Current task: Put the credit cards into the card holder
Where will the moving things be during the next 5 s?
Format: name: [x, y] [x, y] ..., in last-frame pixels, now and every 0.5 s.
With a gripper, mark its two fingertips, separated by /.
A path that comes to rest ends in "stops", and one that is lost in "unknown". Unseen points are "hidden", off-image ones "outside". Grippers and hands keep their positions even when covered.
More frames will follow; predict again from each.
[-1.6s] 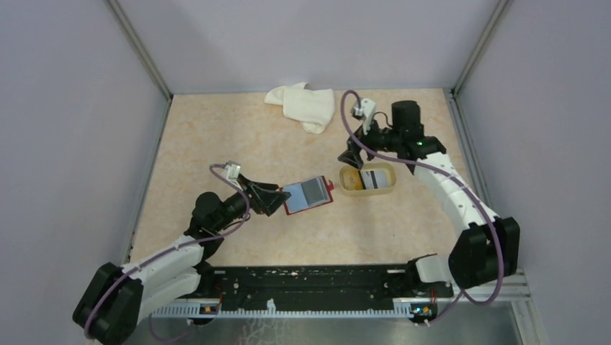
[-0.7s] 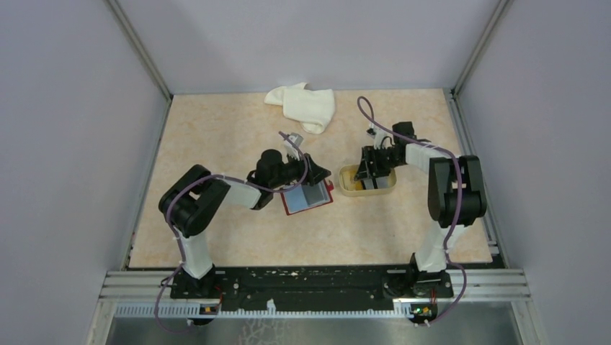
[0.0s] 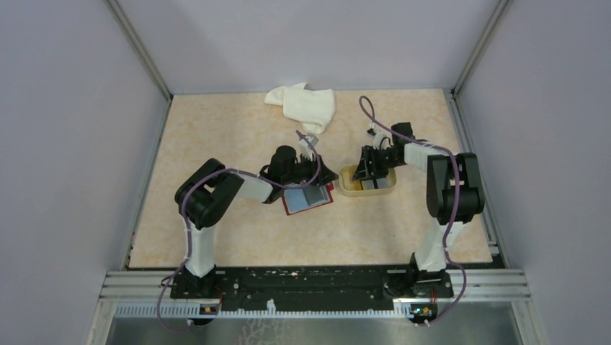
robot's right gripper: [352, 179]/[360, 179] [347, 176]/[353, 177] [351, 175]/[361, 176] [348, 177]/[357, 177] [348, 175]/[355, 176] [349, 172]/[353, 173] [348, 171]/[351, 172] [345, 171]/[349, 172] [341, 178]/[345, 179] [344, 183]/[352, 182] [342, 187]/[350, 185]

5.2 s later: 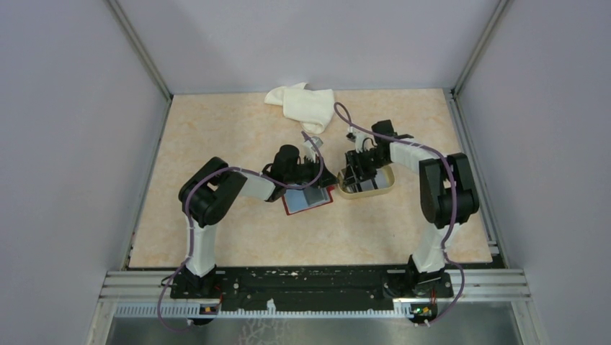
silver credit card: [373, 180] [373, 180] [373, 180] [373, 180] [373, 180] [373, 180] [372, 178] [368, 176] [368, 170] [357, 170] [331, 184]
robot's left gripper: [337, 179]/[339, 181] [337, 179]/[339, 181] [337, 179]/[339, 181] [337, 179]/[339, 181] [337, 179]/[339, 181] [337, 179]/[339, 181] [336, 179]/[341, 181] [334, 178]/[339, 181] [324, 176]/[331, 180] [306, 178]/[316, 189] [292, 191]/[295, 205]
robot's right gripper: [344, 186]/[351, 183] [354, 178]/[361, 178] [353, 180]/[359, 181] [348, 180]/[352, 181] [343, 185]/[348, 186] [348, 183]/[353, 184] [355, 178]/[359, 179] [362, 176]/[363, 177] [369, 169]/[369, 169] [354, 169]/[354, 169] [326, 184]/[326, 184]

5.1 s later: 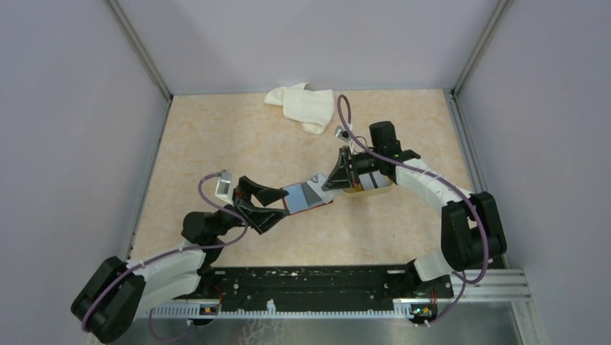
silver credit card: [324, 188] [319, 191] [314, 198] [311, 202] [306, 203] [300, 204] [297, 203] [294, 201] [295, 201] stops
robot's left gripper: [287, 192]/[289, 209] [286, 196]/[287, 209] [297, 198]/[298, 202] [304, 201]/[304, 201] [298, 200]/[298, 200] [293, 196]/[294, 200] [292, 195]/[292, 195] [282, 188]/[282, 188] [288, 194]/[288, 194] [288, 190]/[288, 190] [289, 188]/[289, 188]
robot's right gripper: [322, 187]/[322, 187] [320, 189]/[320, 189] [311, 200]/[311, 200] [307, 203]/[307, 203] [306, 206]/[306, 205] [302, 210]/[302, 210] [301, 208]/[301, 207] [318, 199]/[320, 193] [324, 197]/[326, 194] [324, 192]/[326, 189] [326, 190]/[328, 187]

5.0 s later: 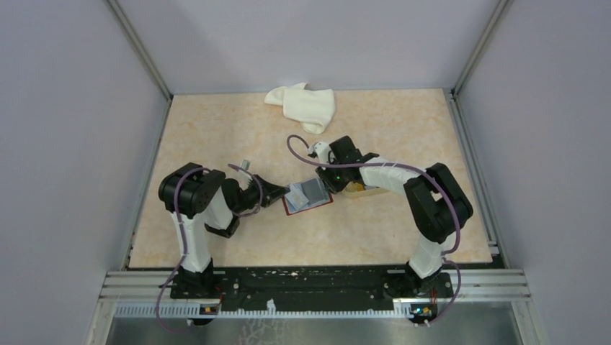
silver credit card: [297, 196] [297, 196] [297, 192] [298, 193] [299, 195] [301, 195] [304, 195] [306, 194] [309, 194] stops
robot's left gripper: [289, 188]/[289, 188] [289, 188]/[289, 188] [292, 184]/[292, 184] [291, 186]/[291, 186] [291, 189]/[291, 189] [294, 188]/[294, 188] [298, 189]/[298, 189] [299, 189]/[299, 189] [301, 188]/[301, 188] stops
robot's right gripper: [326, 189]/[329, 186] [324, 191]/[327, 187] [323, 193]/[326, 190] [323, 194]/[326, 191] [324, 195]/[327, 192] [323, 194]/[326, 191] [323, 194]/[326, 191] [323, 194]/[326, 191] [323, 194]/[326, 191] [323, 194]/[327, 189] [307, 196]/[307, 191]

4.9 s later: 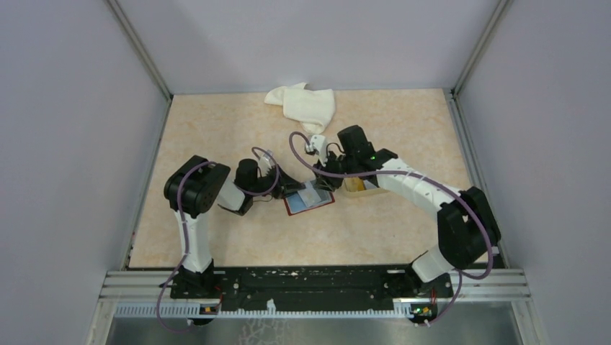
robot's left gripper: [303, 189]/[305, 187] [304, 188]/[305, 186] [304, 189]/[305, 186] [304, 189]/[306, 186] [304, 189]/[306, 186] [304, 188]/[306, 186] [303, 191]/[305, 188] [293, 172]/[296, 173] [259, 173]/[278, 177] [255, 170]/[274, 174] [257, 173]/[277, 180]
robot's right gripper: [313, 187]/[316, 180] [294, 209]/[294, 208] [292, 194]/[292, 194] [296, 195]/[296, 195] [302, 194]/[302, 194] [308, 189]/[308, 189] [310, 189]/[310, 188] [345, 149]/[351, 139] [348, 160]/[356, 152] [356, 174]/[366, 170] [356, 180]/[366, 177]

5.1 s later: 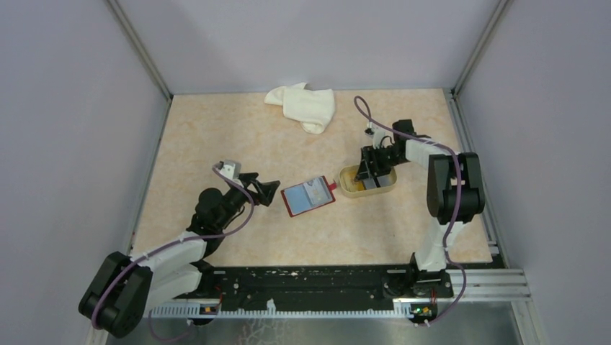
beige oval tray: [368, 179] [366, 181] [365, 181] [365, 181] [362, 182] [359, 184] stops
gold credit card: [357, 181] [355, 182] [354, 182] [353, 182] [351, 184] [347, 186] stops
grey card with black stripe: [375, 178] [373, 180] [372, 180] [371, 180] [369, 181] [365, 183] stops
robot's left gripper: [259, 174]/[278, 181] [260, 174]/[280, 182] [260, 175]/[280, 182] [261, 174]/[281, 182] [261, 174]/[281, 182] [262, 174]/[282, 182] [298, 185]/[306, 187] [312, 192]/[318, 193] [310, 186]/[318, 189] [276, 176]/[296, 183] [273, 178]/[294, 185]
robot's right gripper: [355, 180]/[365, 178] [349, 179]/[356, 179] [347, 178]/[353, 178] [360, 175]/[372, 172] [347, 180]/[357, 178] [340, 180]/[348, 181] [338, 179]/[343, 180] [339, 185]/[343, 186] [333, 192]/[338, 193] [338, 188]/[342, 189] [345, 184]/[348, 185]

